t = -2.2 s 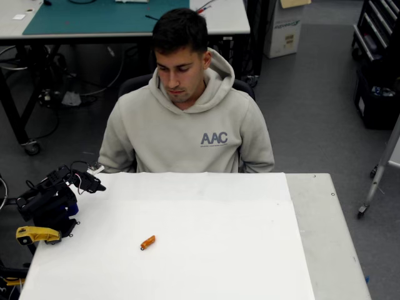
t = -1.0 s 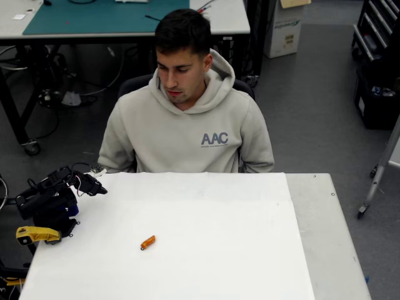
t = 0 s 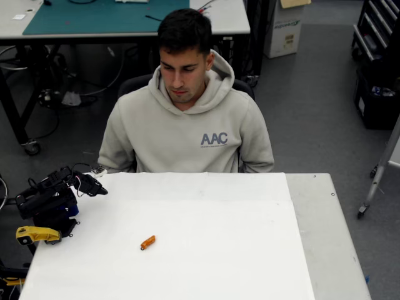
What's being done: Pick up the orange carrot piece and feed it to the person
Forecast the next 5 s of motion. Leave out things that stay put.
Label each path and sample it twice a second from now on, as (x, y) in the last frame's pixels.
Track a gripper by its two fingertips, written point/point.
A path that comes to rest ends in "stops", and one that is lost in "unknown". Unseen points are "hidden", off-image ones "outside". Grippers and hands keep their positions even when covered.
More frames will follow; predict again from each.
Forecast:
gripper: (109, 193)/(109, 194) (109, 193)/(109, 194) (109, 193)/(109, 194) (109, 193)/(109, 194) (111, 180)/(112, 180) (120, 181)/(120, 181) (133, 195)/(134, 195) (141, 212)/(141, 212) (147, 230)/(147, 230) (145, 238)/(145, 238) (145, 238)/(145, 239)

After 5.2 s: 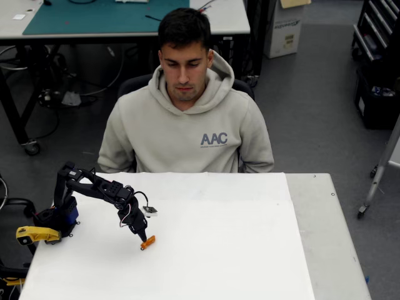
orange carrot piece: (148, 242) (148, 242) (148, 242) (148, 243) (149, 243) (152, 239) (162, 221) (173, 202) (181, 177) (180, 137) (182, 133)
gripper: (145, 238)/(147, 242) (146, 238)/(149, 245) (145, 239)/(148, 246) (144, 242)/(147, 250) (151, 245)/(153, 250) (146, 246)/(148, 249) (151, 240)/(153, 243) (172, 217)/(175, 219) (187, 180)/(189, 181) (184, 135)/(185, 134) (187, 140)/(189, 139)

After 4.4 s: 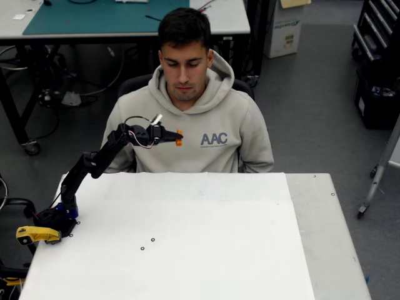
orange carrot piece: (179, 137) (181, 134) (185, 128) (188, 119) (185, 112) (184, 111) (182, 109) (181, 106) (181, 103) stops
gripper: (184, 139)/(186, 138) (187, 139)/(189, 139) (192, 129)/(193, 128) (191, 112)/(190, 110) (186, 106)/(185, 104) (183, 100)/(181, 99) (184, 102)/(182, 100) (183, 101)/(182, 100) (183, 101)/(179, 96) (194, 114)/(190, 110) (193, 114)/(193, 114)

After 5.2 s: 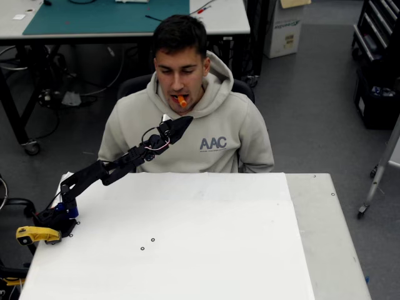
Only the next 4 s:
gripper: (193, 114)/(193, 114) (197, 120)/(197, 120) (192, 130)/(192, 130) (170, 150)/(170, 150) (147, 170)/(147, 170) (130, 183)/(130, 183) (106, 187)/(107, 187) stops

